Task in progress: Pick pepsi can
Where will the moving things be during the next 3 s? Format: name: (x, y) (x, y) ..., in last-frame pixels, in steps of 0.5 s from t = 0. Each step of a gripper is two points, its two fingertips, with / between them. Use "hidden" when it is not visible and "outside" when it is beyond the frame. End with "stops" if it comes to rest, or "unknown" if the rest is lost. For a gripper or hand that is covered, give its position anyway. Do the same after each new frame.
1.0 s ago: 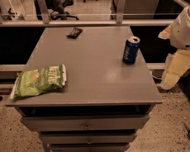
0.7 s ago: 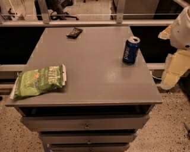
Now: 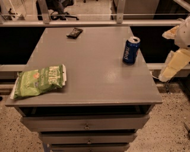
blue pepsi can: (131, 51) (131, 51) (131, 51) (131, 51) (131, 51) (131, 48) (130, 45)
robot gripper: (162, 80)/(163, 35) (150, 74)/(155, 35) (138, 68)/(147, 35) (128, 63)/(140, 35) (122, 60)/(132, 38) (121, 54)/(129, 39) (121, 48)/(126, 39)

